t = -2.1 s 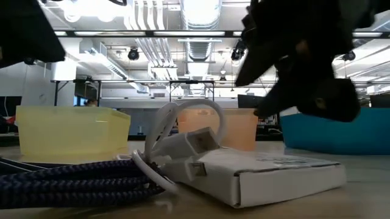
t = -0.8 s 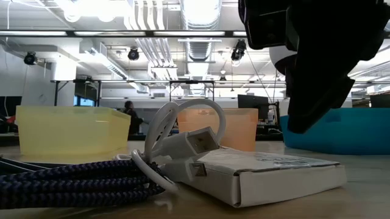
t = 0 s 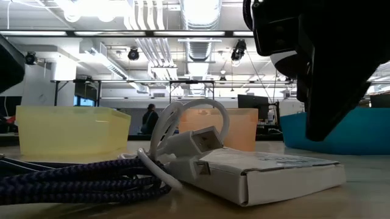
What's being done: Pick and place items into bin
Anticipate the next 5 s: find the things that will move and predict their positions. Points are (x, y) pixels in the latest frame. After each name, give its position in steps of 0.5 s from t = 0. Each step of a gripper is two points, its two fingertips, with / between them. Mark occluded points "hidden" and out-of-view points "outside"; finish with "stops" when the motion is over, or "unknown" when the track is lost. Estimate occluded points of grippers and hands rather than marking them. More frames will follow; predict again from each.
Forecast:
white coiled USB cable: (182, 145) (168, 145) (154, 145) (143, 145) stops
navy braided cable: (81, 182) (67, 174) (53, 165) (41, 158) stops
black bundled cable: (37, 168) (32, 161) (28, 155) (24, 150) stops
light grey bundled cable: hidden hidden hidden hidden hidden (9, 38) (43, 57) (75, 81) (65, 96) hidden hidden
robot's left gripper: outside outside outside outside outside outside (55, 18)/(56, 17) (74, 79)/(74, 78) (61, 101)/(69, 95) (47, 77)/(56, 62) outside
robot's right gripper: (312, 129)/(309, 143) (323, 140)/(319, 150) (310, 138)/(306, 146) (288, 132)/(287, 141) (261, 122)/(265, 134) (256, 122)/(260, 134) (238, 117)/(248, 129) (199, 77)/(209, 93) (191, 81)/(203, 95) (171, 62)/(182, 75) (194, 80)/(204, 90)

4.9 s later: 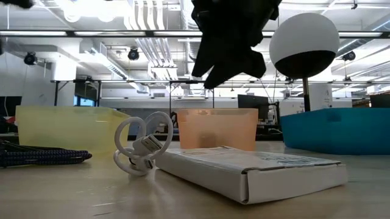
black bundled cable: (24, 150) (24, 150) (24, 150) (24, 150) (24, 145) (34, 105) (65, 42) (80, 102) (71, 137) (72, 141) (72, 141)
robot's left gripper: outside outside (12, 121)/outside outside outside outside (56, 39)/(56, 39) (79, 92)/(80, 90) (62, 42)/(63, 22) outside outside
robot's right gripper: (193, 79)/(203, 89) (194, 80)/(204, 91) (195, 80)/(205, 91) (197, 82)/(207, 93) (199, 85)/(209, 96) (199, 85)/(209, 96) (197, 86)/(207, 95) (194, 85)/(203, 93) (195, 85)/(204, 94) (201, 93)/(210, 100) (209, 97)/(216, 104)

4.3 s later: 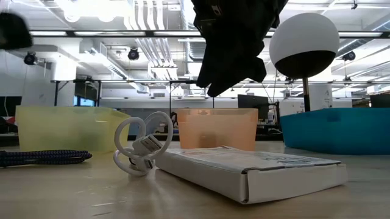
navy braided cable: (41, 158) (40, 158) (39, 159) (38, 159) (62, 93) (81, 72) (81, 121) (79, 138) stops
robot's left gripper: outside (2, 130)/outside outside outside (55, 37)/(55, 36) (91, 80)/(91, 80) (85, 104)/(95, 98) (105, 13)/outside (131, 81)/(115, 81) (144, 108)/(117, 114) (158, 140)/(126, 151)
robot's right gripper: (198, 89)/(207, 97) (205, 94)/(212, 102) (212, 99)/(219, 105) (212, 99)/(218, 105) (209, 99)/(218, 105) (207, 97)/(216, 104) (206, 96)/(216, 103) (213, 93)/(221, 100) (273, 72)/(270, 83) (377, 26)/(333, 56) (379, 34)/(331, 63)

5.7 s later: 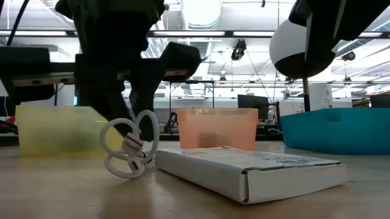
white coiled USB cable: (130, 145) (128, 146) (127, 146) (128, 146) (123, 105) (100, 63) (82, 92) hidden hidden hidden hidden
flat white cardboard box: (252, 172) (253, 172) (254, 172) (254, 172) (254, 172) (254, 172) (254, 172) (254, 172) (254, 172) (226, 175) (186, 180)
robot's left gripper: (145, 144)/(138, 146) (144, 151)/(137, 153) (163, 142)/(132, 152) (129, 166)/(115, 169) (142, 98)/(141, 98) (93, 64)/(94, 64) (85, 100)/(90, 98) (102, 33)/(104, 10) (124, 71)/(124, 70) (195, 113)/(195, 113) (173, 137)/(173, 137)
robot's right gripper: (337, 45)/(310, 65) (333, 45)/(312, 67) (327, 49)/(305, 68) (323, 50)/(304, 68) (298, 56)/(288, 70) (275, 63)/(272, 73) (249, 53)/(252, 68) (264, 58)/(258, 70) (308, 110)/(305, 122) (301, 146)/(301, 150) (295, 170)/(295, 173)

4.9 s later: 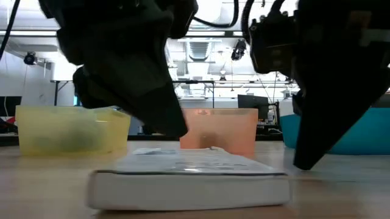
flat white cardboard box: (188, 180) (185, 180) (194, 179) (237, 162) (267, 117) (214, 152) (161, 187) (161, 187) (155, 187) (139, 186) (120, 186)
robot's left gripper: (181, 129)/(181, 129) (84, 139)/(84, 139) (110, 184)/(110, 184) (164, 148)/(164, 148) (231, 46)/(231, 46) (186, 92)/(186, 92) (121, 146)/(121, 146) (128, 126)/(128, 126) (131, 160)/(131, 160) (109, 169)/(109, 169) (101, 137)/(101, 137)
robot's right gripper: (295, 170)/(296, 173) (276, 158)/(276, 164) (244, 146)/(246, 157) (250, 178)/(252, 184) (272, 167)/(265, 175) (270, 161)/(264, 170) (262, 169)/(259, 177) (269, 172)/(264, 183) (259, 167)/(257, 179) (244, 157)/(245, 171) (221, 152)/(229, 170)

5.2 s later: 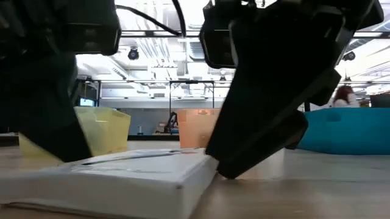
flat white cardboard box: (113, 186) (82, 132) (132, 158) (169, 184) (151, 189) (127, 188) (116, 185) (113, 173) (139, 144) (175, 118) (182, 111)
robot's left gripper: (89, 164)/(89, 164) (77, 172)/(77, 172) (101, 151)/(101, 151) (97, 154)/(97, 154) (131, 159)/(131, 159) (108, 150)/(108, 150) (67, 133)/(67, 133) (50, 165)/(50, 165) (109, 78)/(109, 78) (158, 47)/(158, 47) (161, 51)/(161, 51)
robot's right gripper: (211, 164)/(220, 179) (157, 110)/(175, 140) (108, 52)/(131, 83) (239, 150)/(240, 152) (248, 171)/(248, 172) (230, 171)/(230, 174) (223, 192)/(225, 191) (221, 196)/(223, 193) (221, 198)/(223, 194) (219, 197)/(219, 192) (207, 175)/(210, 174)

